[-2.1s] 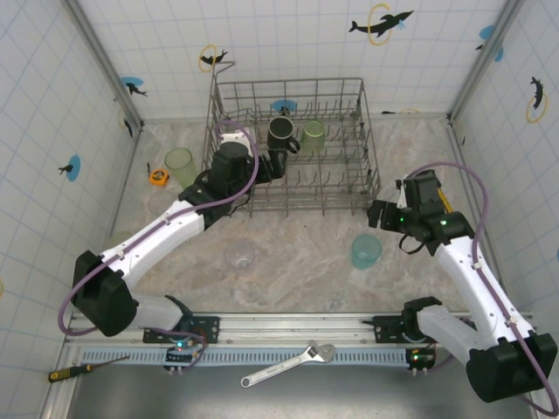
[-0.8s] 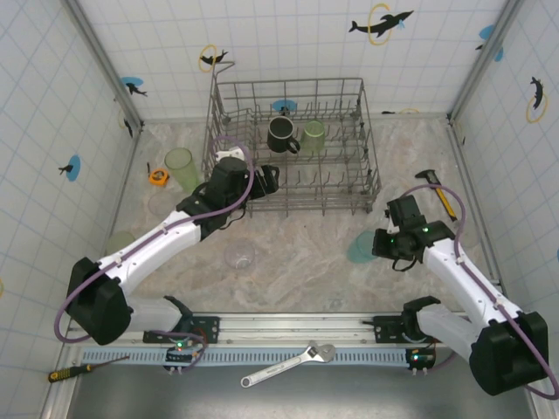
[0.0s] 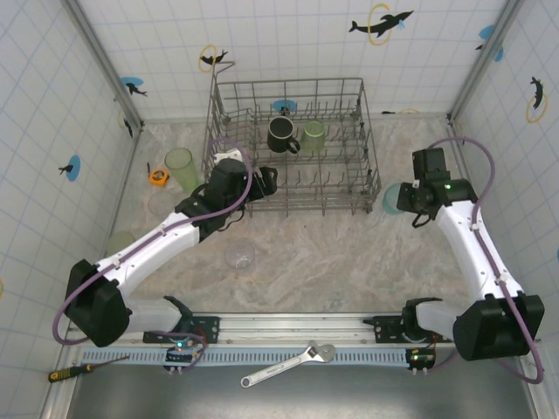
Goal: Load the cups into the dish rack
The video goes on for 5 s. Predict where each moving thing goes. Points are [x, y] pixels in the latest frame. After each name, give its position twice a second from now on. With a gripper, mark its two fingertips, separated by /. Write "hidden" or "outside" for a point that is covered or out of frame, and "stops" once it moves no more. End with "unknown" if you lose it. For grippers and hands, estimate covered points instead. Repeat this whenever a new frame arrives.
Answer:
teal plastic cup: [397, 198] [401, 168] [374, 148] [347, 134] [323, 140] [305, 140] [300, 140] [295, 140] [296, 135] [298, 132] [296, 138]
robot's left gripper: [248, 180]/[275, 172] [248, 175]/[275, 167] [252, 157]/[279, 147] [266, 158]/[285, 140] [288, 151]/[295, 129] [293, 147]/[295, 126] [291, 145]/[292, 128] [290, 150]/[291, 130] [286, 139]/[286, 129] [290, 147]/[291, 132] [288, 147]/[289, 125]
robot's right gripper: [411, 201]/[413, 201] [416, 173]/[417, 173] [395, 146]/[396, 146] [358, 140]/[359, 141] [332, 146]/[333, 146] [315, 144]/[316, 145] [310, 146]/[311, 146] [308, 143]/[309, 144] [310, 138]/[310, 139] [305, 141]/[306, 142] [303, 148]/[303, 148]

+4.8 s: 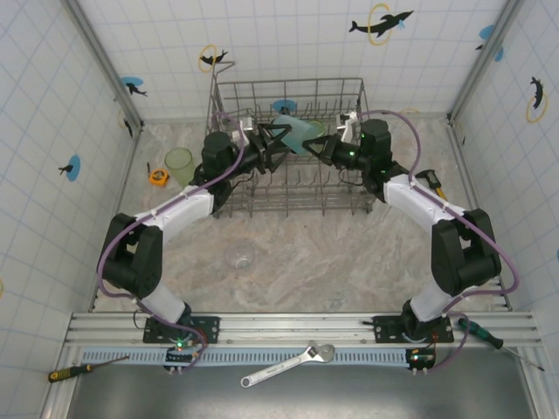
teal plastic cup: [295, 135] [296, 143] [298, 142] [311, 128] [325, 114] [334, 113] [336, 122] [338, 122] [341, 125] [343, 128] [344, 130]
robot's left gripper: [289, 149]/[290, 128] [288, 143]/[288, 125] [288, 139]/[289, 125] [291, 112]/[293, 100] [296, 92]/[304, 83] [323, 96]/[337, 96] [331, 112]/[346, 115] [330, 110]/[345, 113] [332, 113]/[347, 117] stops
robot's right gripper: [304, 143]/[304, 144] [303, 151]/[303, 152] [304, 150]/[304, 150] [315, 141]/[322, 147] [349, 142]/[372, 152] [375, 163]/[403, 175] [373, 171]/[402, 182] [375, 170]/[403, 180] stops

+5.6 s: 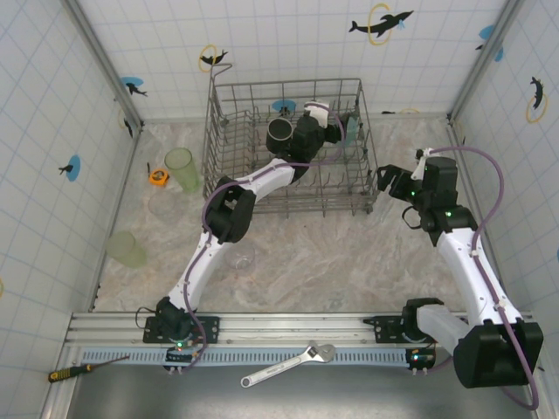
robot's left gripper: [327, 111]/[349, 116] [326, 115]/[351, 119] [305, 89]/[334, 90] [245, 121]/[278, 114] [194, 150]/[225, 133] [141, 196]/[167, 170] [123, 220]/[147, 193] [117, 231]/[140, 205] [119, 241]/[138, 216] [126, 238]/[132, 230] [128, 233]/[128, 233]
robot's right gripper: [379, 170]/[408, 180] [380, 170]/[408, 180] [379, 171]/[406, 181] [379, 172]/[407, 181] [376, 180]/[402, 190] [374, 177]/[399, 186] [371, 176]/[396, 185] [368, 177]/[392, 187] [362, 184]/[386, 193] stops

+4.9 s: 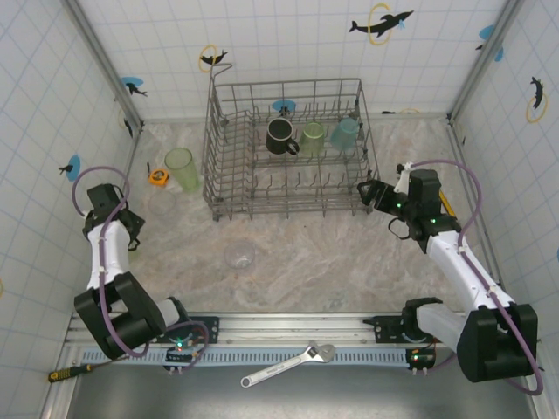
frosted pale green cup: [126, 250] [124, 238] [124, 216] [134, 189] [150, 163] [165, 137] [196, 132] [227, 128] [247, 128] [258, 127] [266, 126]
robot's left gripper: [127, 234]/[127, 233] [128, 225]/[128, 225] [131, 204]/[131, 203] [131, 172]/[131, 172] [136, 143]/[137, 142] [160, 134]/[160, 134] [188, 129]/[188, 129] [220, 123]/[220, 123] [243, 126]/[243, 126] [252, 124]/[252, 124] [258, 122]/[258, 122]
robot's right gripper: [359, 186]/[383, 194] [359, 185]/[383, 193] [358, 185]/[383, 193] [355, 184]/[379, 192] [350, 178]/[376, 187] [353, 164]/[381, 169] [344, 146]/[370, 151] [315, 139]/[336, 146] [292, 133]/[310, 141] [285, 125]/[300, 136] [280, 117]/[292, 131]

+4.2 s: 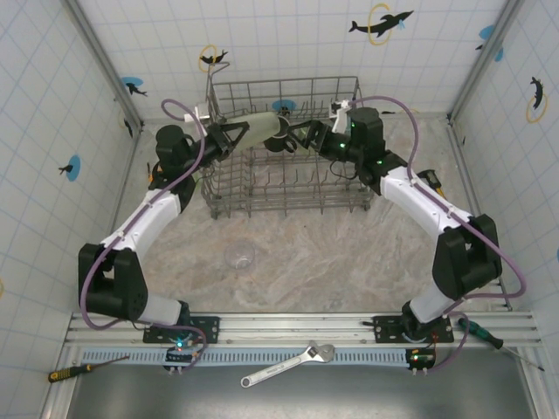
frosted pale green cup: [253, 128] [261, 127] [270, 126] [275, 128] [279, 129] [286, 134] [279, 127] [277, 133] [276, 139] [276, 145] [275, 151]
robot's left gripper: [248, 126]/[248, 125] [253, 122]/[253, 122] [263, 122]/[263, 122] [266, 124]/[266, 123] [269, 130]/[271, 122] [246, 118]/[260, 108] [179, 136]/[204, 123] [154, 167]/[183, 153] [144, 176]/[173, 160] [141, 177]/[170, 160] [140, 178]/[168, 161]
robot's right gripper: [289, 130]/[305, 139] [282, 121]/[296, 134] [280, 111]/[290, 128] [281, 110]/[287, 124] [286, 112]/[293, 126] [292, 116]/[304, 128] [281, 108]/[300, 114] [273, 121]/[294, 123] [272, 124]/[293, 124] [270, 132]/[290, 131] [265, 139]/[285, 137]

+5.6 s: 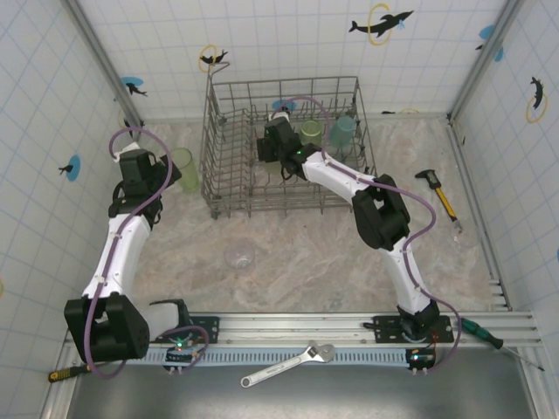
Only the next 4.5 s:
tall translucent green tumbler: [183, 169] [183, 169] [183, 169] [183, 169] [183, 169] [183, 169] [180, 166] [177, 164] [173, 164] [168, 160]
robot's left gripper: [140, 179]/[168, 162] [140, 180]/[167, 162] [136, 185]/[162, 166] [142, 190]/[164, 166] [154, 180]/[170, 155] [162, 174]/[172, 156] [170, 176]/[176, 165] [172, 175]/[172, 175] [163, 176]/[163, 175] [161, 172]/[161, 172]
robot's right gripper: [261, 144]/[285, 140] [263, 138]/[293, 135] [293, 163]/[325, 160] [341, 170]/[372, 171] [353, 170]/[384, 172] [353, 170]/[383, 173] [352, 170]/[382, 173] [352, 170]/[382, 174] [349, 172]/[378, 175] [346, 174]/[374, 178]

